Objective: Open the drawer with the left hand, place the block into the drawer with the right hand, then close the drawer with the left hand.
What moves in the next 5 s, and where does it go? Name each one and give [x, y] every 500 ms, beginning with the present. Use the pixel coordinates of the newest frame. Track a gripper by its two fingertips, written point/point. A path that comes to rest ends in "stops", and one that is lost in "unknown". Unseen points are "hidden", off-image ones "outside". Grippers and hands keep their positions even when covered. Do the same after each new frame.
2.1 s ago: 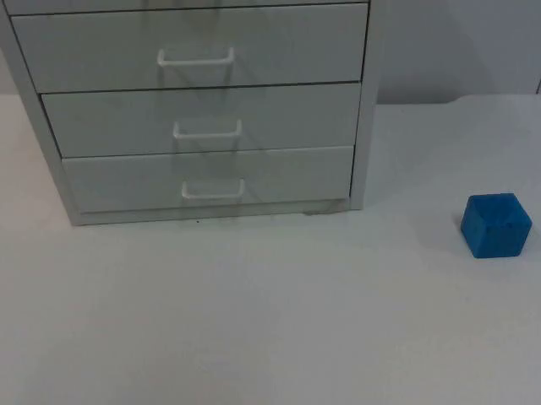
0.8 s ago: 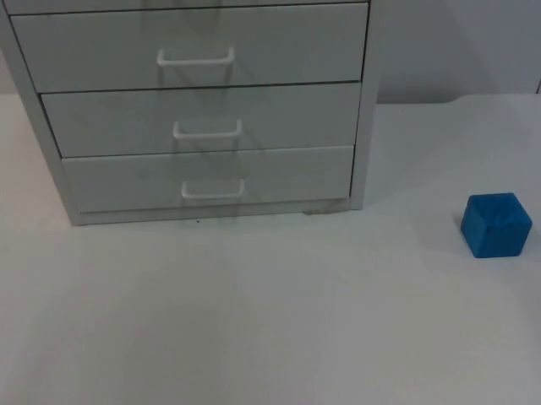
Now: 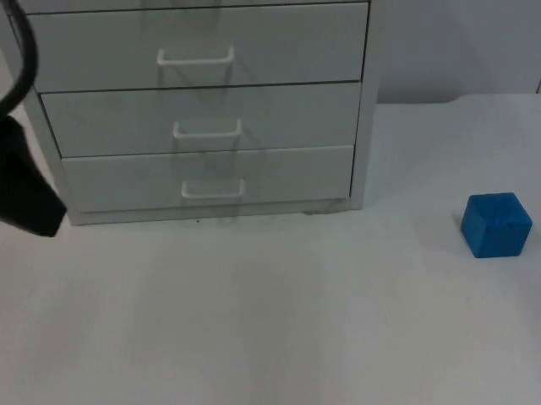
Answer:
white drawer: [210, 180] [210, 180] [210, 180] [210, 180] [210, 180] [210, 180] [210, 189] [211, 214] [212, 238] [211, 245] [209, 247]
robot's left gripper: outside/[40, 222] [132, 222]/[169, 251] [215, 222]/[226, 271] [228, 213]/[228, 258] [211, 195]/[217, 237] [214, 193]/[222, 233] [214, 206]/[216, 217] [218, 256]/[218, 260] [220, 337]/[220, 343] [217, 352]/[216, 358] [257, 346]/[251, 398]

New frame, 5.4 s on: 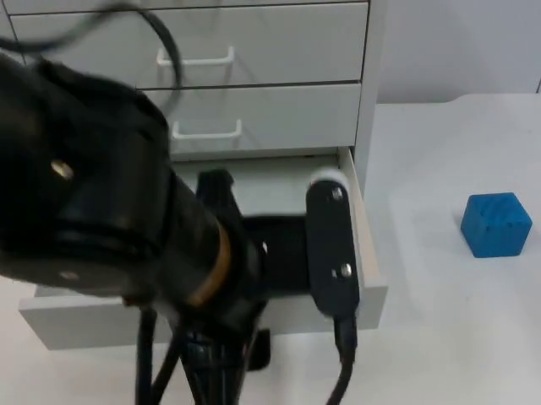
robot's left gripper: [249, 292]/[251, 351] [183, 214]/[199, 275] outside/[27, 129] outside outside outside outside stops
robot's right gripper: outside outside outside outside outside outside outside outside [503, 191]/outside [455, 203]/[528, 192] [454, 228]/[519, 218]

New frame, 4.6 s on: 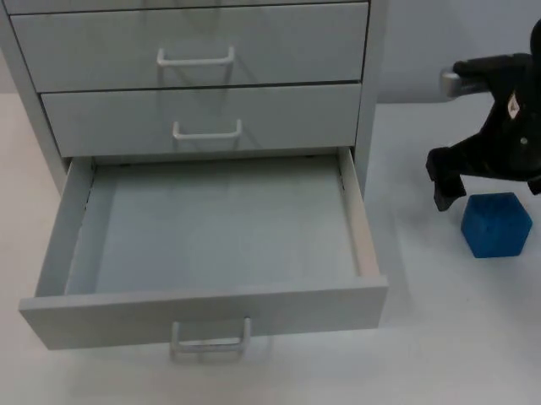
blue block: [495, 225] [495, 225] [523, 183] [515, 159] [475, 183] [388, 194] [289, 203] [283, 237] [281, 251] stops
robot's right gripper: [454, 207]/[525, 196] [463, 227]/[512, 220] [499, 178]/outside outside [462, 175]/[510, 163] [309, 168]/[357, 155] [254, 189]/[298, 180] [249, 239]/[290, 231] [242, 250]/[298, 238] [233, 156]/[299, 149] [277, 242]/[342, 222]

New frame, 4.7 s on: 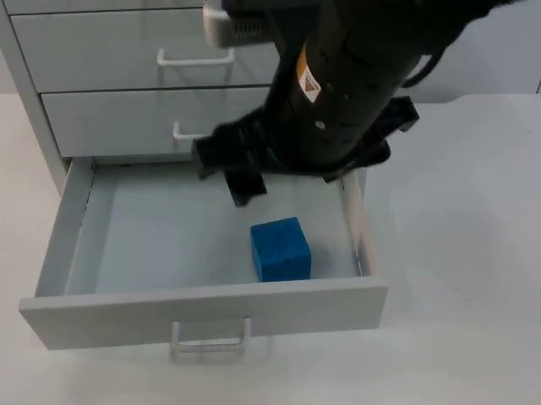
robot's left gripper: outside outside outside outside outside outside outside outside outside [31, 153]/[32, 153] [204, 223]/[204, 224]
robot's right gripper: [245, 191]/[312, 176] [295, 262]/[360, 239] [358, 237]/[419, 219] outside outside outside outside stops

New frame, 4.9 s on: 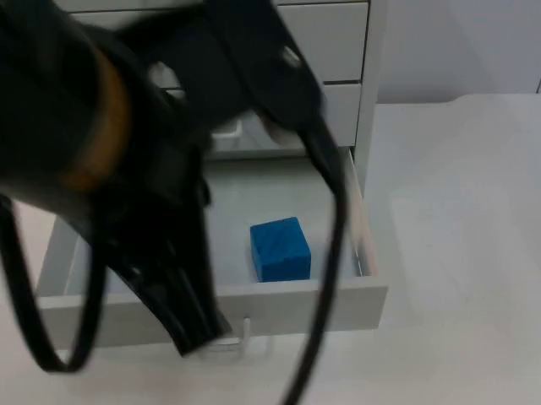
white drawer: [208, 249] [208, 249] [208, 249] [208, 249] [207, 241] [207, 227] [207, 213] [208, 198] [209, 188] [209, 184] [209, 181]
blue block: [281, 251] [281, 251] [281, 251] [281, 251] [279, 237] [276, 216] [274, 195] [273, 184] hidden hidden hidden
robot's left gripper: [181, 210]/[181, 211] [258, 299]/[258, 299] [250, 342]/[250, 342] [246, 328]/[246, 328] [238, 306]/[238, 306] [211, 278]/[211, 278] [194, 238]/[194, 238] [205, 232]/[205, 232] [216, 202]/[216, 202] [206, 192]/[206, 192] [205, 191]/[205, 191]

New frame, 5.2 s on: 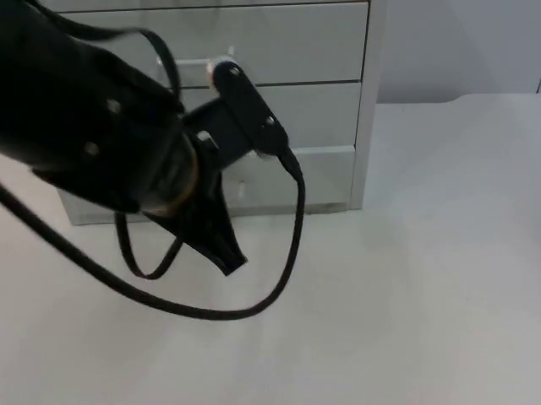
robot's left gripper: [194, 201]/[194, 201] [124, 123]/[124, 123] outside stops

